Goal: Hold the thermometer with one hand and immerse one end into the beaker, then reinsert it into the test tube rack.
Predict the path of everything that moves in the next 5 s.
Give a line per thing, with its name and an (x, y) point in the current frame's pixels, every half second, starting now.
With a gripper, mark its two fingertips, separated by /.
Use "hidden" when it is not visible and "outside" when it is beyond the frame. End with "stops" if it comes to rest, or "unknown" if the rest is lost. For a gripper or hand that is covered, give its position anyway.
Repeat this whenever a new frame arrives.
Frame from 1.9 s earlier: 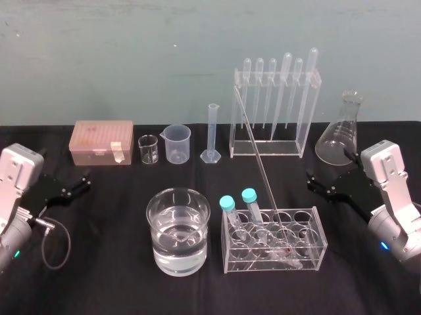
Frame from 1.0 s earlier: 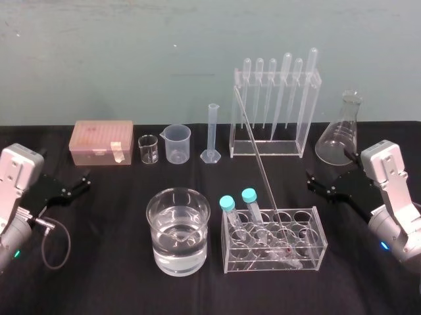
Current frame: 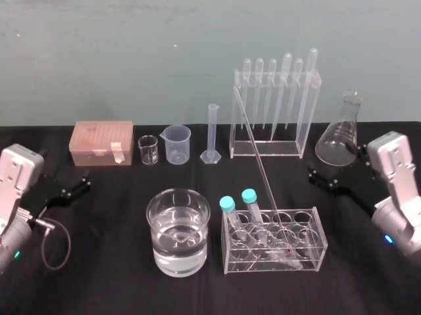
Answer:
glass thermometer with red tip: (262, 169) (262, 169) (262, 169) (262, 169) (262, 169) (261, 169) (260, 170) (262, 150) (280, 91) (258, 54) (199, 56)
robot's right gripper: (304, 160)/(339, 141) (287, 119)/(317, 111) (235, 127)/(262, 114) (216, 134)/(245, 118) (217, 131)/(245, 115) (223, 128)/(239, 118) (232, 125)/(235, 123) (236, 103)/(238, 102) (268, 39)/(271, 38) outside outside

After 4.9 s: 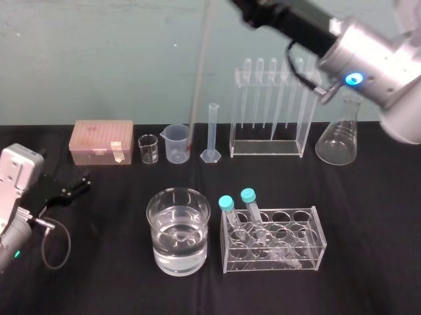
glass thermometer with red tip: (203, 46) (186, 99) (170, 152) (172, 162) (174, 171) (174, 172) (175, 173) (175, 174) stops
robot's right gripper: outside (149, 57)/(151, 54) (148, 111)/(149, 109) (152, 127)/(153, 125) (152, 129)/(153, 126) (153, 130)/(154, 127) (153, 132)/(154, 130) (153, 134)/(154, 131) (153, 134)/(154, 131) (153, 136)/(155, 133) (153, 137)/(154, 135)

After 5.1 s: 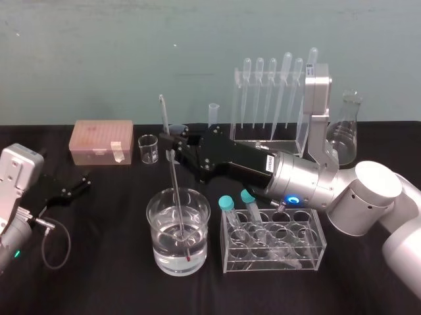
glass thermometer with red tip: (174, 178) (174, 177) (176, 175) (176, 174) (176, 175) (176, 175) (176, 175) (178, 152) (207, 77) (272, 66) (288, 94)
robot's right gripper: (153, 137)/(154, 135) (153, 136)/(154, 134) (155, 135)/(156, 132) (155, 133)/(156, 130) (155, 134)/(156, 132) (155, 134)/(156, 131) (155, 134)/(156, 131) (157, 118)/(159, 116) (192, 1)/outside outside (283, 54)/(285, 52)

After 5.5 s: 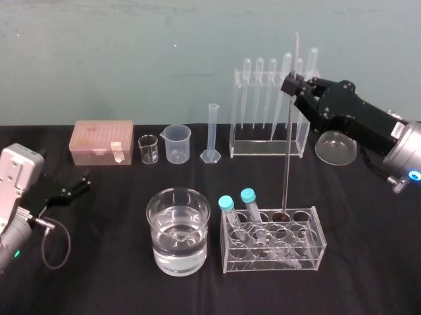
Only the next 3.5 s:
glass thermometer with red tip: (290, 126) (282, 133) (278, 145) (275, 157) (274, 161) (272, 162) (262, 169) (262, 169)
robot's right gripper: (278, 80)/(280, 78) (270, 91)/(272, 89) (264, 104)/(266, 102) (260, 117)/(262, 115) (258, 120)/(260, 119) (252, 122)/(261, 114) (246, 127)/(266, 108) (300, 79)/(333, 66)

